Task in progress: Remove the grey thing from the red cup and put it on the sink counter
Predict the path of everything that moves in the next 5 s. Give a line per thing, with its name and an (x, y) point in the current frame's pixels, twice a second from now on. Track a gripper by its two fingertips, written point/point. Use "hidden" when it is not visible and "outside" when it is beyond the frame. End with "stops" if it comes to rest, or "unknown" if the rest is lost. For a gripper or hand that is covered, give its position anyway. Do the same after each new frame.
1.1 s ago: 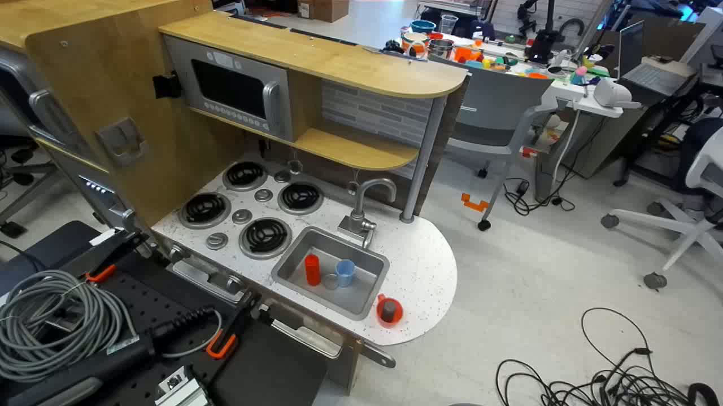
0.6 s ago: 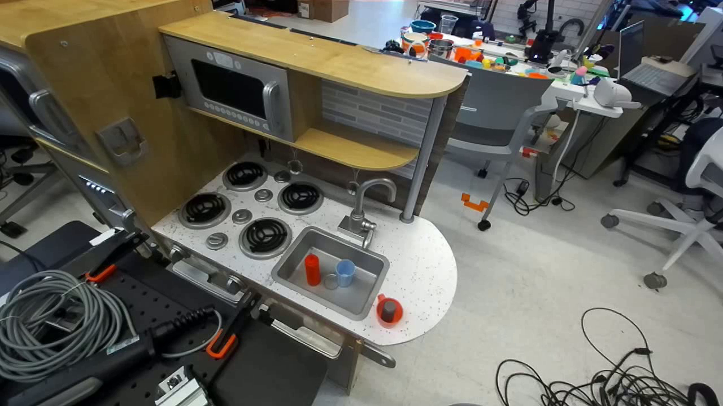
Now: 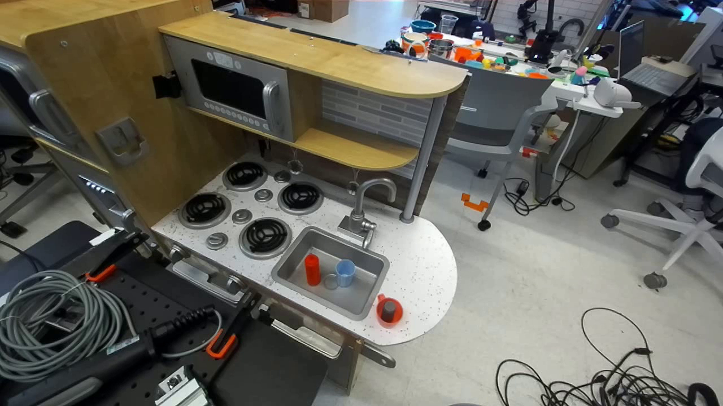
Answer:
gripper: outside outside (195, 22)/outside (322, 127)/(253, 110) (371, 217)/(311, 199) (405, 281)/(348, 265) (423, 331)/(369, 314) (429, 347)/(380, 330) (431, 356)/(385, 340) (427, 329)/(385, 319) (405, 318)/(364, 310)

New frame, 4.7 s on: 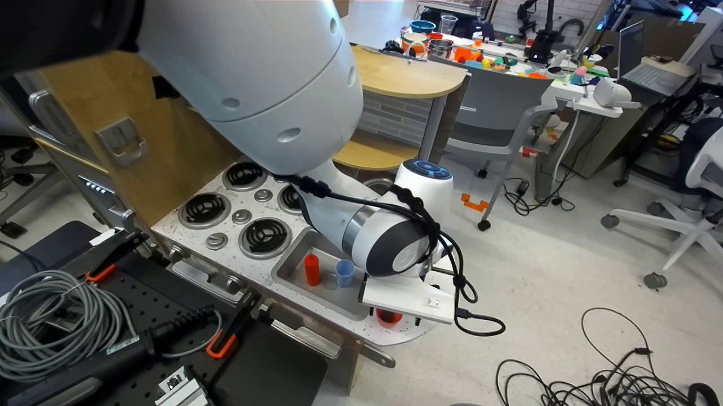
grey cylinder: (389, 310) (389, 310) (389, 310) (389, 310) (389, 310) (389, 310) (389, 307) (392, 288) (410, 278) (426, 270) (418, 283)
gripper: (415, 321)/(374, 313) (403, 315)/(362, 307) (405, 312)/(364, 305) (407, 311)/(366, 303) (409, 309)/(369, 302) (399, 314)/(376, 310) (397, 312)/(383, 310) (401, 289)/(387, 286) (434, 266)/(420, 262) (433, 274)/(420, 268) (423, 287)/(412, 280)

